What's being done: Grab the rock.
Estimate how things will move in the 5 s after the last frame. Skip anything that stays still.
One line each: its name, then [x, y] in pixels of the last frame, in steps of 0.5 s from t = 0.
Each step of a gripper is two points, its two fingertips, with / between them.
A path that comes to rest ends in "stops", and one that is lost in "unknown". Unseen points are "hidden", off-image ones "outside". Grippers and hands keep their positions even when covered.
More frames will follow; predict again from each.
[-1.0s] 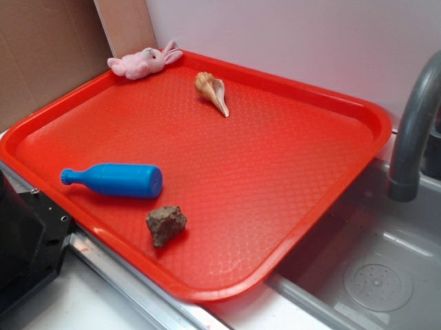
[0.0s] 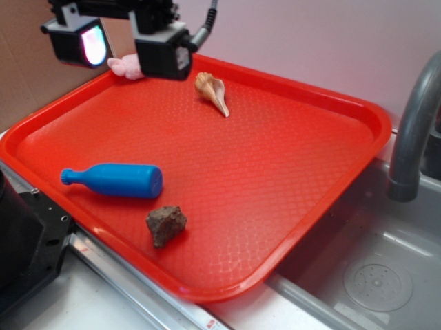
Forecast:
brown rock: [165, 225] [165, 225] [165, 225] [165, 225] [165, 225] [165, 226] [166, 226] hidden [180, 230] [180, 230] [184, 234]
robot's right gripper: [102, 72]/[169, 82] [102, 73]/[169, 83] [133, 207]/[192, 227] [150, 220]/[202, 241] [150, 219]/[196, 244] [161, 217]/[206, 246] [152, 233]/[197, 262] [141, 281]/[174, 306] [133, 242]/[158, 261] [143, 203]/[188, 236] [174, 226]/[219, 258]

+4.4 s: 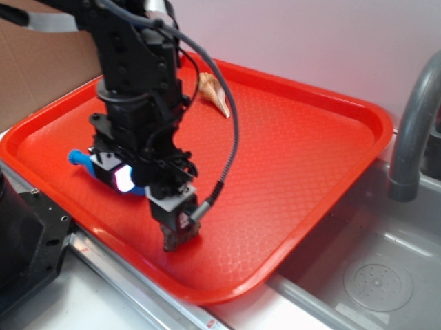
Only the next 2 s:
brown rock: [180, 230] [183, 233] [186, 236] [158, 175] [102, 86]
robot's right gripper: [137, 203]/[180, 234] [169, 219]/[214, 252] [187, 247]/[229, 274] [176, 207]/[206, 229] [107, 92]/[136, 103]

